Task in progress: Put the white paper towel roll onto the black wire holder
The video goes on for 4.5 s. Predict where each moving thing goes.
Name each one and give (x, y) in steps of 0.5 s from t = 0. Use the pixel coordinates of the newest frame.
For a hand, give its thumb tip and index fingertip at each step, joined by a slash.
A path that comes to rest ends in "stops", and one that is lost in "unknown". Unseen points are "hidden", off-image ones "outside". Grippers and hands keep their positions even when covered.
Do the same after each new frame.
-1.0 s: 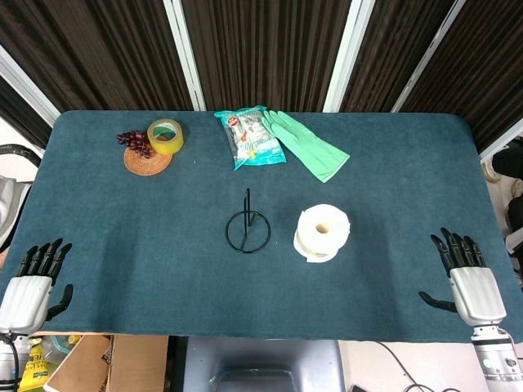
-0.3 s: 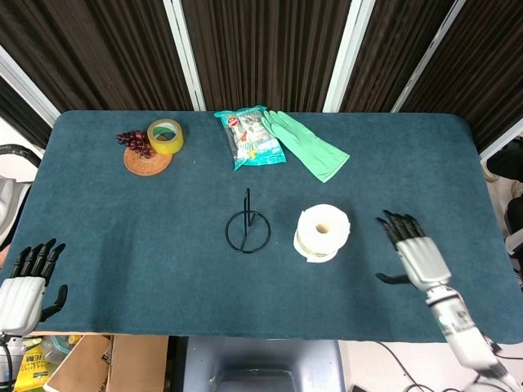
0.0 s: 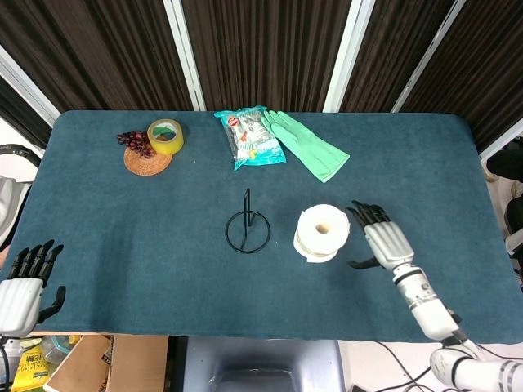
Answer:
white paper towel roll: (322, 233) (322, 233) (322, 234) (322, 229) (306, 213) (276, 198) (260, 194) (255, 195) (250, 208) (246, 219)
right robot hand: (348, 263)/(347, 208) (334, 259)/(332, 206) (326, 255)/(324, 206) (326, 247)/(325, 201) (311, 236)/(309, 182) (283, 227)/(278, 163) (265, 222)/(263, 160) (258, 222)/(259, 161) (262, 223)/(264, 160) (268, 222)/(270, 153)

